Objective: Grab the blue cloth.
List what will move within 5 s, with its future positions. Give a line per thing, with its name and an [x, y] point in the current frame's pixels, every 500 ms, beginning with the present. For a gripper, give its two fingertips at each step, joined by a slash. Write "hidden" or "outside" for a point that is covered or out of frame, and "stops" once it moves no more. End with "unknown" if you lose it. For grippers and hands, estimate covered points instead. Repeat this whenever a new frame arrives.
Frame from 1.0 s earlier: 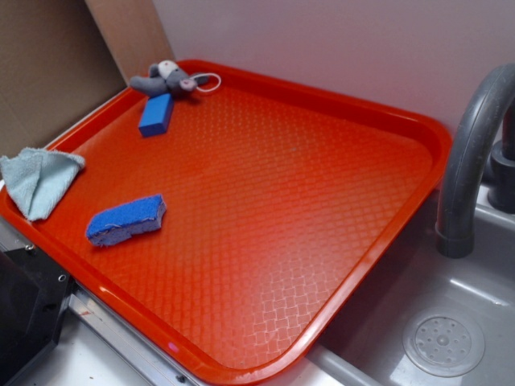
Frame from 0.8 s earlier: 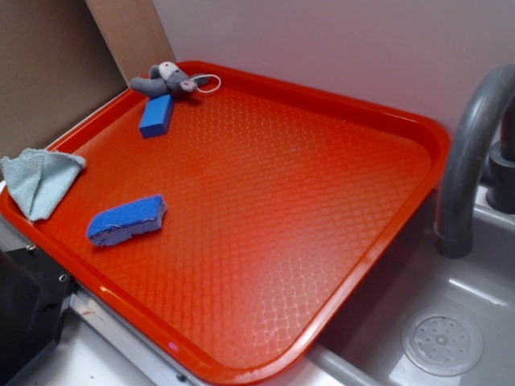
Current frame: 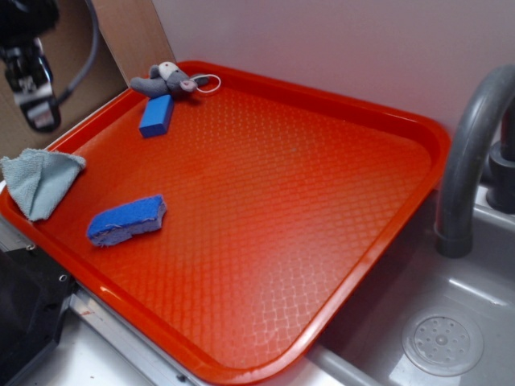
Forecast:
robot's right gripper: [40, 78]/[53, 109] [31, 165]/[36, 201] [39, 168]/[47, 206] [40, 168]/[47, 199] [43, 166]/[48, 181] [44, 147]/[47, 157] [44, 134]/[54, 153] [38, 122]/[58, 158] [59, 140]/[62, 176] [59, 146]/[58, 182] [56, 155]/[50, 186]

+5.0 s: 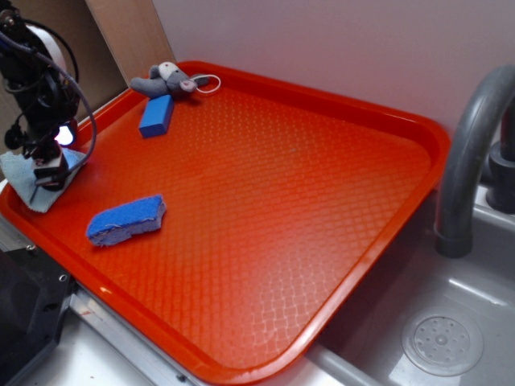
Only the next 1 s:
light blue cloth: [40, 176] [36, 186] [31, 195]
robot's right gripper: [56, 155]/[50, 186] [42, 192]/[36, 209] [40, 192]/[36, 203]

